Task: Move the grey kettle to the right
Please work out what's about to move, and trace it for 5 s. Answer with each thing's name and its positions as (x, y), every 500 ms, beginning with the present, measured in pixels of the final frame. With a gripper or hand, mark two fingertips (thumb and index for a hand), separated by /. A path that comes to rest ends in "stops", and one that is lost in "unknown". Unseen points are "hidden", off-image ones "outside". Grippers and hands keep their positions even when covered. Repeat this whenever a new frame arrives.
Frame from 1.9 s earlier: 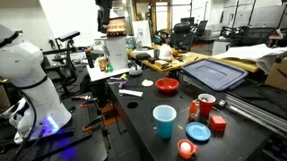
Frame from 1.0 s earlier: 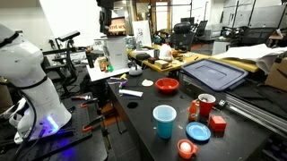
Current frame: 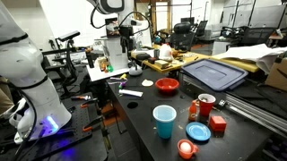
human hand: outside outside (6, 24)/(10, 27) (6, 23)/(10, 25) (7, 23)/(12, 25) (11, 26)/(16, 28) (15, 28)/(20, 31) stops
gripper: (129, 56)/(124, 53) (140, 61)/(134, 58) (154, 63)/(145, 61) (150, 63)/(140, 61) (144, 62)/(135, 59) (141, 62)/(131, 60) (141, 65)/(132, 63) (143, 65)/(135, 64) (143, 67)/(134, 66) (140, 67)/(132, 65) (137, 67)/(132, 66)

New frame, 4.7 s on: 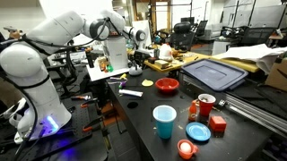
grey kettle: (135, 70) (135, 70) (135, 70) (135, 70) (135, 70) (135, 69) (136, 68) (141, 67) (148, 65) (155, 63) (160, 62)
human hand: (14, 30)/(19, 32) (13, 30)/(18, 32) (13, 30)/(17, 31) (12, 30)/(17, 32) (11, 30)/(16, 32) (11, 30)/(16, 31) (12, 28)/(17, 29) (11, 25)/(17, 26) (8, 21)/(15, 23) (3, 19)/(9, 20) outside
gripper: (139, 67)/(132, 65) (136, 67)/(133, 67) (139, 66)/(131, 65) (140, 66)/(131, 64) (139, 66)/(131, 65) (136, 66)/(134, 66) (137, 66)/(135, 65) (143, 65)/(141, 65) (148, 63)/(146, 63) (154, 60)/(152, 60) (158, 59)/(156, 59)

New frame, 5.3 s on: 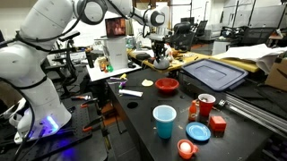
grey kettle: (161, 63) (160, 62) (160, 63) (161, 69) (161, 73) (162, 77) (171, 81) (182, 78) (192, 74) (202, 74) (214, 77)
gripper: (159, 59)/(157, 58) (157, 58)/(155, 57) (154, 58)/(153, 57) (154, 63)/(153, 62) (151, 65)/(151, 64) (151, 70)/(151, 69) (159, 73)/(160, 72) (167, 70)/(168, 68) (176, 66)/(177, 64) (184, 64)/(185, 62) (196, 66)/(197, 65)

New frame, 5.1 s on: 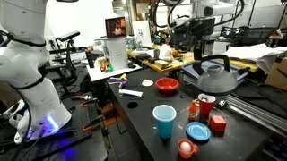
grey kettle: (217, 78) (227, 81) (236, 84) (245, 89) (250, 94) (252, 96) (256, 99) (262, 105) (263, 108) (261, 110) (257, 115)
gripper: (199, 67)/(199, 66) (207, 70)/(207, 69) (216, 72)/(216, 71) (222, 78)/(222, 77) (228, 85)/(228, 83) (229, 85)/(229, 83) (230, 88)/(229, 86) (238, 93)/(238, 91) (240, 96)/(239, 94) (237, 97)/(237, 94) (231, 106)/(231, 103)

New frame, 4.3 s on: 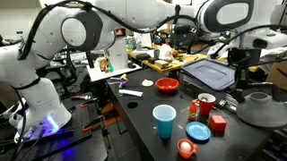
grey kettle: (262, 107) (259, 113) (256, 118) (250, 121) (240, 119) (242, 120) (241, 126) stops
small red box: (217, 123) (217, 123) (217, 123) (216, 123) (210, 121) stops
gripper: (239, 95)/(238, 93) (233, 102)/(233, 99) (231, 107)/(230, 105) (231, 109)/(231, 106) (221, 105)/(221, 102) (224, 105)/(224, 103) (225, 108)/(224, 99) (231, 105)/(229, 92) (240, 89)/(231, 77) (233, 66)/(220, 57) (221, 52)/(208, 46)

